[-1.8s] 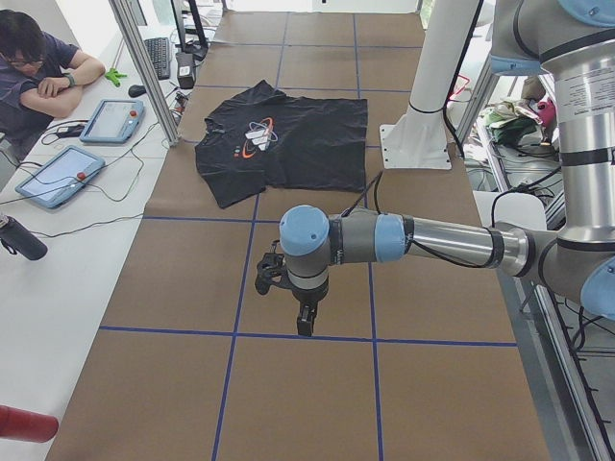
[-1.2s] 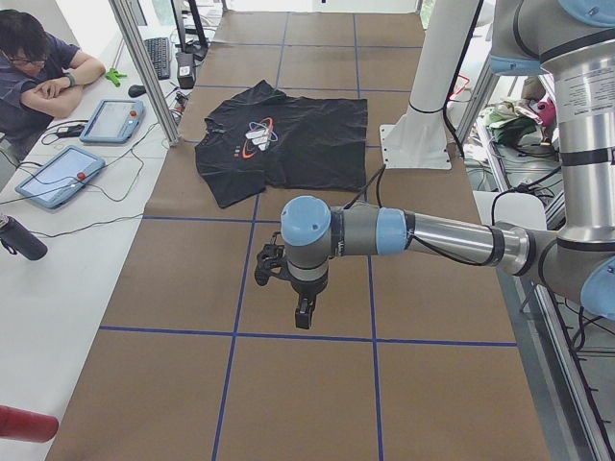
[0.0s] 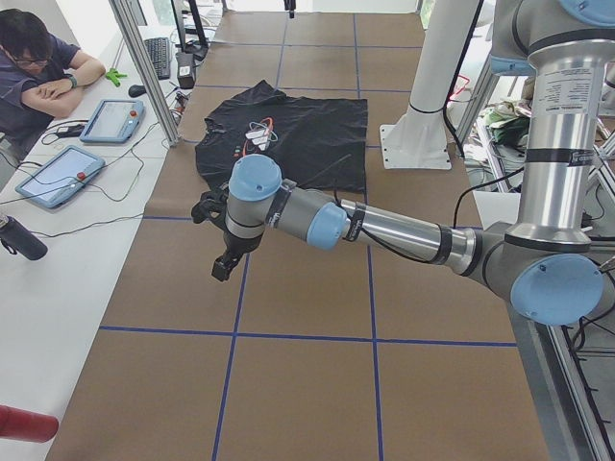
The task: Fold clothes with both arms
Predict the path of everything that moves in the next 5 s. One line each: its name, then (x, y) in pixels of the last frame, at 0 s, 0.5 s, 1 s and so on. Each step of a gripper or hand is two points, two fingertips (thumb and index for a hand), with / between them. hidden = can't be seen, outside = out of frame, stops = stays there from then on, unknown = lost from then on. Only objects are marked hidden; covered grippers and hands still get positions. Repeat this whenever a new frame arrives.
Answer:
human hand on the right: (45, 85)/(37, 92) (49, 85)/(42, 93) (53, 86)/(47, 93) stops
robot's left gripper: (226, 275)/(249, 249) (221, 263)/(240, 236) (224, 260)/(242, 234) stops
robot's right gripper: (293, 19)/(288, 12) (275, 36)/(272, 28) (264, 65)/(264, 58) (263, 81)/(265, 74) (265, 85)/(266, 79) (265, 86)/(266, 83) (264, 83)/(264, 83) (258, 81)/(258, 80) (250, 91)/(250, 91) (249, 109)/(249, 109) (250, 115)/(250, 114)

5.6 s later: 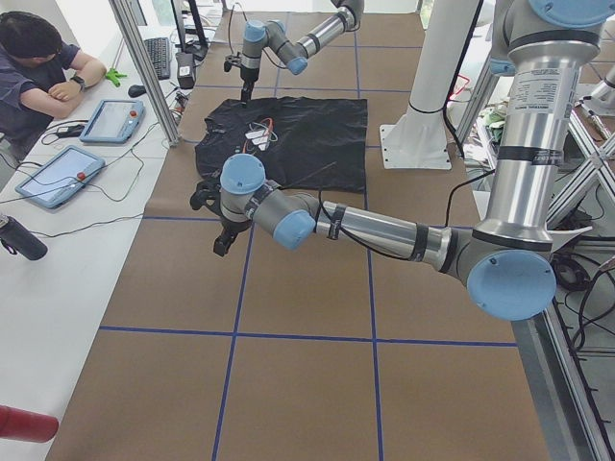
robot's left gripper: (225, 250)/(243, 225) (218, 234)/(231, 209) (221, 220)/(229, 197) (221, 210)/(226, 190) (220, 210)/(225, 193) (217, 210)/(221, 197) (217, 209)/(221, 198) (219, 207)/(221, 200) (220, 208)/(222, 201) (220, 207)/(222, 202) (222, 199)/(222, 198)
robot's right gripper: (246, 109)/(250, 101) (257, 88)/(258, 77) (270, 60)/(268, 51) (278, 48)/(275, 40) stops

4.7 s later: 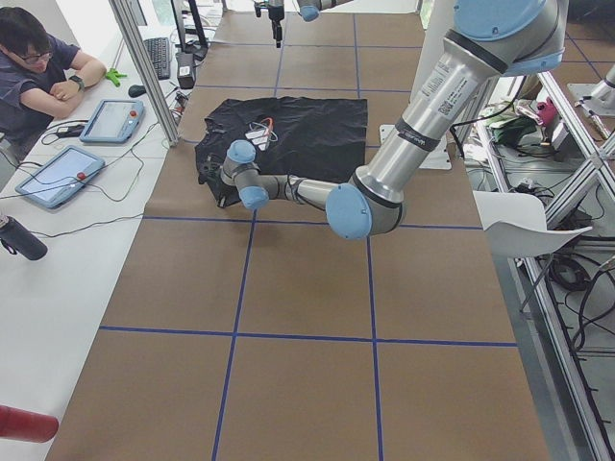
human hand on the left: (71, 83)/(77, 84) (71, 83)/(77, 84) (71, 83)/(77, 84) (71, 83)/(77, 84) (71, 83)/(77, 84) (71, 82)/(77, 83) (76, 77)/(84, 78) (81, 72)/(90, 73) stops
robot's left gripper: (221, 204)/(221, 203) (222, 194)/(222, 194) (225, 167)/(225, 167) (232, 152)/(232, 152) (235, 148)/(235, 148) (239, 143)/(238, 132) (255, 152)/(256, 132) (294, 166)/(296, 145) (325, 176)/(325, 156) (351, 182)/(350, 162) (358, 189)/(357, 169)
robot's right gripper: (279, 49)/(277, 41) (279, 49)/(276, 41) (279, 49)/(276, 41) (279, 49)/(276, 41) (279, 49)/(276, 41) (279, 49)/(276, 41) (285, 57)/(284, 49) (305, 66)/(304, 61) (332, 72)/(332, 66) (351, 80)/(351, 74) (354, 83)/(354, 76)

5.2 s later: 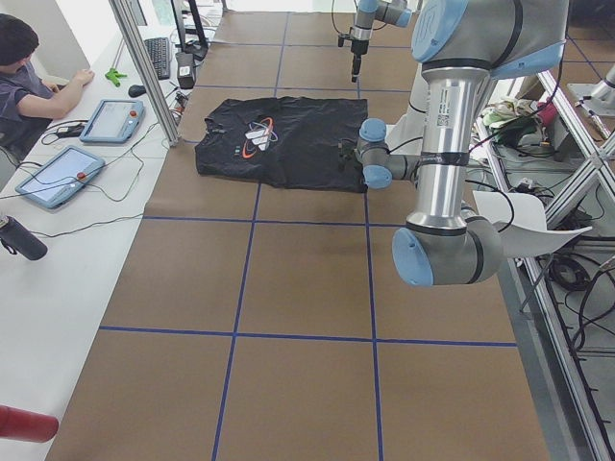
human hand on the left: (84, 70)/(93, 71) (84, 70)/(93, 71) (84, 70)/(93, 71) (84, 70)/(94, 72) (85, 70)/(94, 72) (85, 70)/(94, 72) (85, 70)/(94, 72) (85, 70)/(94, 72) (84, 70)/(94, 72) (80, 70)/(90, 72) (72, 77)/(82, 80)
human hand on the right: (52, 86)/(59, 91) (52, 86)/(59, 91) (52, 86)/(59, 91) outside outside outside outside (54, 83)/(61, 86) (59, 81)/(68, 84) (63, 82)/(74, 85) (56, 84)/(66, 87)
robot's left gripper: (360, 191)/(359, 171) (364, 192)/(363, 174) (364, 190)/(364, 181) (364, 184)/(364, 184) (365, 185)/(365, 185) (365, 182)/(365, 182) (366, 178)/(366, 178) stops
robot's right gripper: (354, 83)/(354, 76) (354, 83)/(354, 76) (354, 82)/(354, 75) (354, 82)/(354, 75) (356, 84)/(356, 77) (361, 91)/(362, 83) (363, 98)/(364, 90) (365, 100)/(365, 93) (366, 101)/(366, 95) stops

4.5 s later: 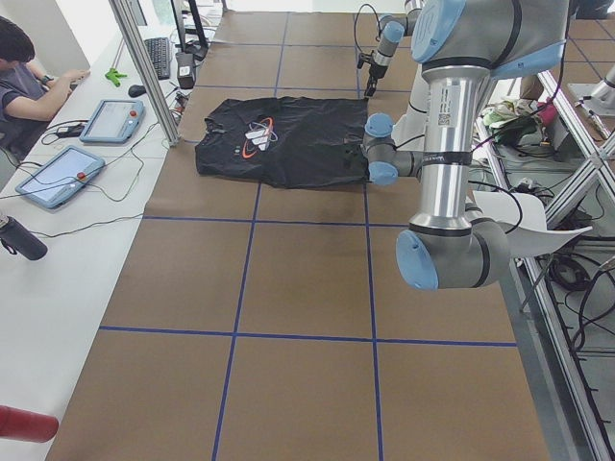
black printed T-shirt: (284, 141) (284, 141) (284, 141) (284, 141) (284, 141) (284, 141) (285, 141) (286, 140) (288, 139) (295, 138) (302, 138)
human hand on the left: (80, 70)/(89, 72) (72, 78)/(81, 80) (64, 85)/(73, 89) (58, 91)/(67, 95) stops
human hand on the right: (63, 83)/(74, 85) (55, 84)/(65, 88) (47, 86)/(57, 90) (41, 87)/(50, 91) stops
robot's left gripper: (366, 177)/(366, 177) (366, 177)/(366, 177) (366, 178)/(366, 178) (366, 178)/(366, 178) (366, 178)/(366, 178) (366, 178)/(366, 178) (367, 178)/(367, 178) (368, 177)/(368, 177) (373, 170)/(373, 170) (382, 156)/(382, 156) (394, 136)/(394, 136)
robot's right gripper: (366, 102)/(366, 96) (366, 101)/(366, 98) (366, 101)/(366, 98) (367, 101)/(367, 99) (367, 101)/(367, 99) (366, 104)/(366, 101) (363, 105)/(364, 102) (366, 96)/(366, 95) (370, 90)/(370, 90) (382, 82)/(382, 82) (390, 69)/(390, 68)

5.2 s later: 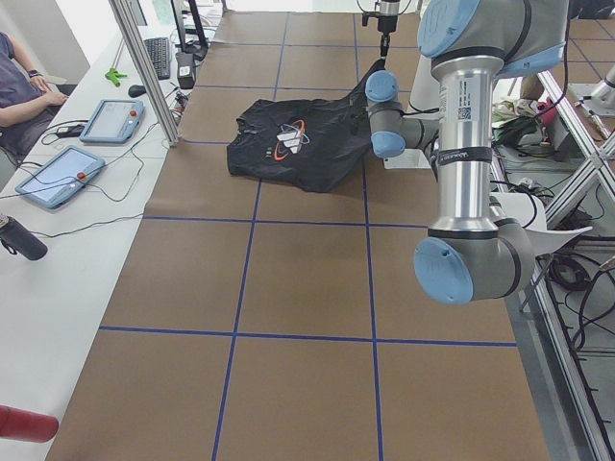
black printed T-shirt: (306, 137) (296, 139) (287, 140) (282, 139) (277, 139) (273, 139) (269, 139) stops
human hand on the left: (57, 92)/(67, 97) (37, 78)/(48, 81) (19, 64)/(30, 65) (20, 64)/(29, 63) (21, 64)/(27, 61) (21, 66)/(27, 63) (20, 70)/(28, 68) (20, 70)/(28, 68) (25, 77)/(32, 76) (33, 89)/(40, 89) (37, 96)/(45, 97)
human hand on the right: (41, 87)/(49, 93) (32, 76)/(40, 82) (23, 66)/(32, 71) (23, 66)/(31, 67) (24, 65)/(31, 64) (25, 67)/(31, 65) (26, 71)/(32, 69) (26, 71)/(32, 69) (28, 76)/(34, 76) (32, 83)/(39, 88) (35, 88)/(41, 95)
robot's left gripper: (382, 137)/(382, 137) (333, 145)/(333, 145) (289, 144)/(289, 144) (261, 137)/(261, 137) (242, 144)/(242, 144) (230, 160)/(230, 160) (218, 165)/(218, 165) (217, 166)/(217, 166) (218, 168)/(219, 165) (231, 177)/(238, 162) (263, 189)/(271, 170)
robot's right gripper: (382, 65)/(382, 65) (353, 66)/(353, 66) (326, 67)/(326, 67) (307, 65)/(307, 65) (280, 67)/(280, 67) (267, 75)/(268, 75) (264, 74)/(264, 73) (262, 81)/(262, 81) (262, 85)/(264, 83) (268, 81)/(272, 71) (288, 76)/(289, 66)

